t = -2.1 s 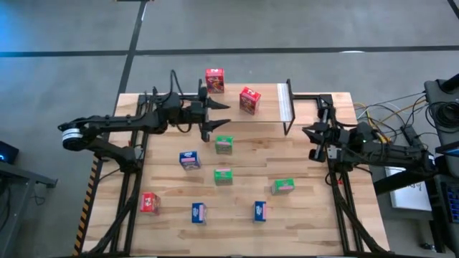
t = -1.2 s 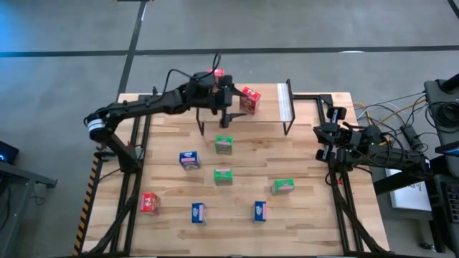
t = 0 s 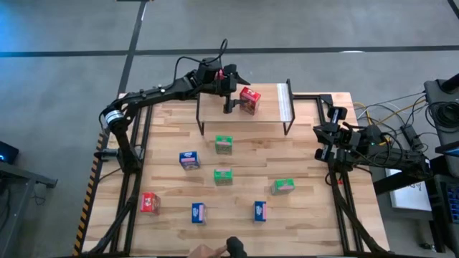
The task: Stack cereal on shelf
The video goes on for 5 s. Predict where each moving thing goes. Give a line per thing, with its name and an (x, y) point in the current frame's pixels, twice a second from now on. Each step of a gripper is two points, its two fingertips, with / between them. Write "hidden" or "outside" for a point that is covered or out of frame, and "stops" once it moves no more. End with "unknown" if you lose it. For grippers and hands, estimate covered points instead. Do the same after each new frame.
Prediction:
red cereal box: (250, 100) (250, 101) (249, 101) (249, 102) (249, 102) (249, 102) (250, 102) (250, 102) (250, 104) (239, 102) (225, 99)
robot's left gripper: (250, 86)/(249, 101) (250, 88)/(249, 101) (250, 91)/(249, 102) (248, 92)/(247, 103) (248, 91)/(247, 103) (249, 88)/(248, 101) (250, 87)/(250, 102) (250, 92)/(249, 102) (250, 96)/(249, 104) (239, 97)/(238, 106) (222, 91)/(223, 100)

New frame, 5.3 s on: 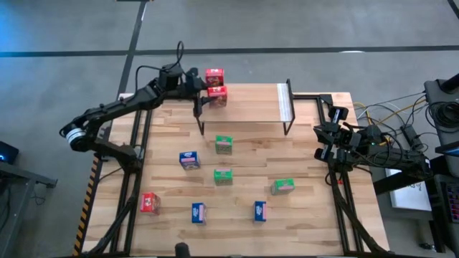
robot's left gripper: (215, 89)/(217, 97) (213, 86)/(214, 93) (214, 87)/(215, 94) (214, 86)/(215, 94) (212, 83)/(214, 94) (203, 87)/(205, 97) (206, 99)/(207, 104) (209, 98)/(209, 102) (206, 98)/(207, 102) (201, 109)/(202, 113) (200, 115)/(200, 118)
robot's right gripper: (304, 129)/(304, 129) (304, 129)/(304, 129) (304, 129)/(304, 129) (304, 129)/(304, 129) (304, 129)/(304, 129) (304, 129)/(304, 129) (304, 128)/(304, 128) (304, 128)/(304, 128) (304, 128)/(304, 128) (292, 124)/(292, 124) (269, 128)/(269, 128)

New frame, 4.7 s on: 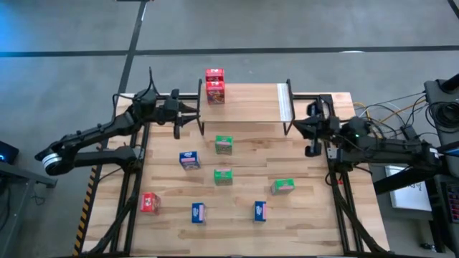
green cereal box: (283, 186) (283, 186) (283, 186) (283, 186) (283, 186) hidden hidden hidden hidden (252, 120) (253, 109)
robot's left gripper: (200, 112)/(200, 116) (200, 116)/(201, 120) (203, 125)/(203, 129) (204, 127)/(204, 131) (204, 127)/(204, 131) (204, 127)/(204, 131) (204, 127)/(204, 131) (204, 127)/(204, 131) (204, 126)/(204, 130) (204, 126)/(203, 129) (202, 123)/(202, 127)
robot's right gripper: (282, 124)/(282, 124) (268, 133)/(268, 133) (271, 156)/(271, 156) (276, 173)/(276, 173) (274, 183)/(275, 180) (283, 194)/(284, 182) (282, 193)/(283, 180) (283, 192)/(283, 182) (281, 187)/(281, 179) (263, 149)/(265, 142) (260, 105)/(263, 98)

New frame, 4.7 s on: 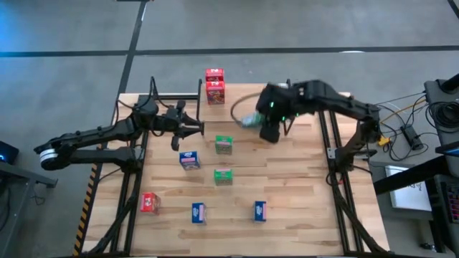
green cereal box: (252, 120) (253, 101) (252, 99) (251, 97) (251, 97) (252, 97) (251, 96) (248, 92) (246, 89) stops
robot's left gripper: (203, 125)/(203, 129) (202, 118)/(202, 122) stops
robot's right gripper: (261, 123)/(264, 116) (258, 102)/(260, 95) (254, 100)/(256, 91) (252, 97)/(254, 86) (254, 95)/(256, 88) (255, 109)/(255, 109) (259, 104)/(259, 104) (253, 101)/(253, 101) (252, 95)/(252, 95) (250, 103)/(250, 103) (244, 100)/(244, 100)

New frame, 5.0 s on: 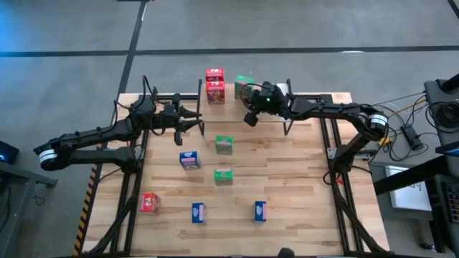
robot's left gripper: (202, 116)/(202, 120) (202, 116)/(202, 120) (202, 116)/(203, 120) (202, 116)/(203, 120) (202, 116)/(203, 120) (203, 116)/(203, 120) (205, 125)/(205, 129) (208, 136)/(208, 140) (213, 146)/(212, 149) (208, 148)/(210, 150) (194, 168)/(196, 171)
robot's right gripper: (244, 100)/(244, 100) (244, 94)/(244, 94) (241, 95)/(241, 95) (241, 92)/(241, 92) (241, 92)/(241, 92) (242, 112)/(243, 112) (252, 131)/(252, 130) (259, 133)/(259, 132) (262, 132)/(262, 132) (266, 130)/(267, 129) (268, 128)/(268, 127)

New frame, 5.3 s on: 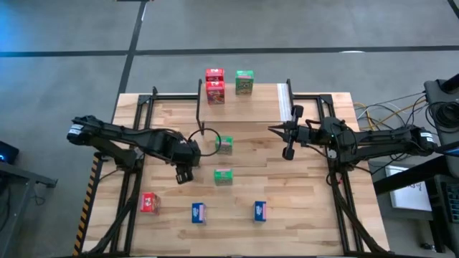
blue cereal box: (190, 161) (190, 161) (190, 161) (190, 161) (191, 161) (195, 160) (215, 151) (237, 129) (246, 108) (256, 102) (258, 101)
robot's left gripper: (187, 157)/(189, 165) (186, 154)/(188, 166) (189, 150)/(191, 162) (188, 152)/(190, 164) (189, 154)/(190, 164) (192, 156)/(193, 163) (212, 147)/(213, 155) (229, 121)/(230, 129) (239, 102)/(241, 110) (250, 97)/(251, 105) (253, 97)/(255, 105)
robot's right gripper: (268, 128)/(268, 127) (268, 128)/(268, 128) (268, 128)/(268, 128) (268, 128)/(268, 128) (268, 129)/(268, 128) (270, 129)/(270, 129) (276, 141)/(276, 141) (284, 149)/(284, 149) (288, 151)/(288, 150) stops

